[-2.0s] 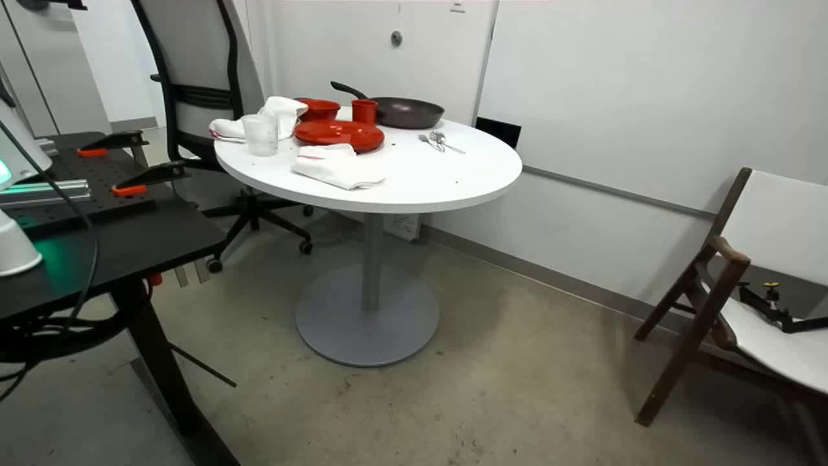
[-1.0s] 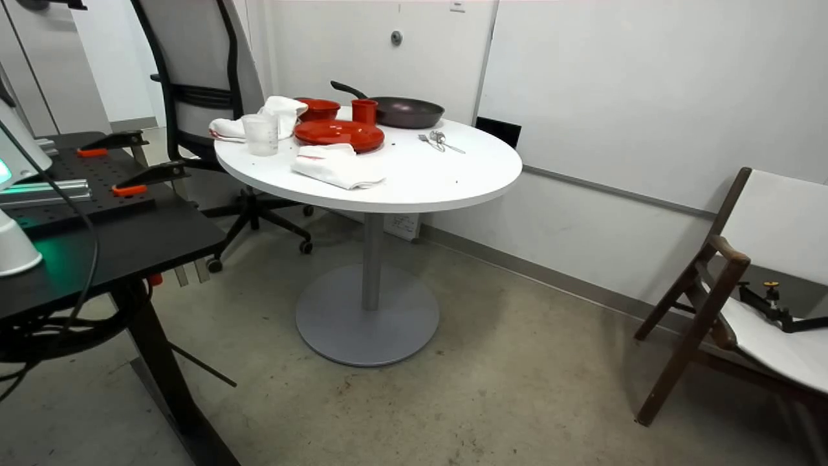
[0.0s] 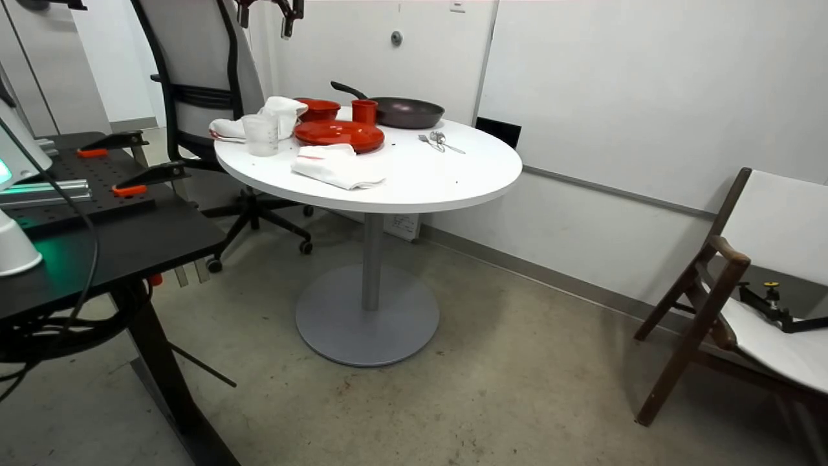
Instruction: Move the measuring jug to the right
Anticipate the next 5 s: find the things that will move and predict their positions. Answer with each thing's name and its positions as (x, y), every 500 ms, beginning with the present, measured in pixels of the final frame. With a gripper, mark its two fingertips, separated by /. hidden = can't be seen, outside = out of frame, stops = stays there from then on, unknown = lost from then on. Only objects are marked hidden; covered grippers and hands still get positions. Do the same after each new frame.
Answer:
clear plastic measuring jug: (260, 135) (260, 135) (260, 135) (260, 135) (260, 135) (260, 135) (266, 125) (273, 112) (282, 97) (301, 64) (323, 40)
gripper: (285, 40)/(246, 30) (283, 84)/(245, 74) (291, 99)/(255, 90) (296, 113)/(259, 104) (294, 124)/(257, 116) (289, 137)/(257, 129) (279, 143)/(267, 140) (282, 139)/(280, 139) (297, 104)/(296, 104) (308, 55)/(307, 55) (341, 51)/(340, 51)

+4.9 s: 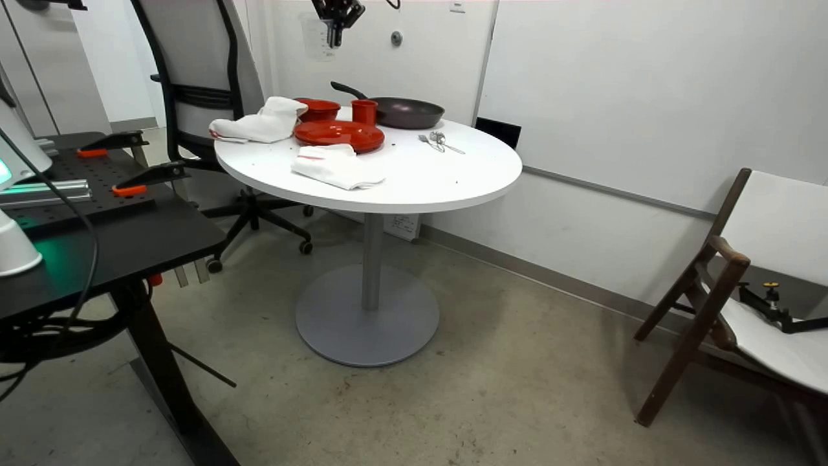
clear plastic measuring jug: (317, 36) (358, 67) (378, 98) (383, 113) (387, 128) (392, 141) stops
gripper: (335, 49)/(334, 48) (372, 81)/(371, 81) (389, 107)/(388, 107) (400, 125)/(399, 125) (403, 140)/(402, 140) (402, 150)/(401, 150) (402, 155)/(395, 153) (419, 143)/(397, 135) (432, 106)/(403, 98) (410, 57)/(379, 47) (377, 14)/(342, 4)

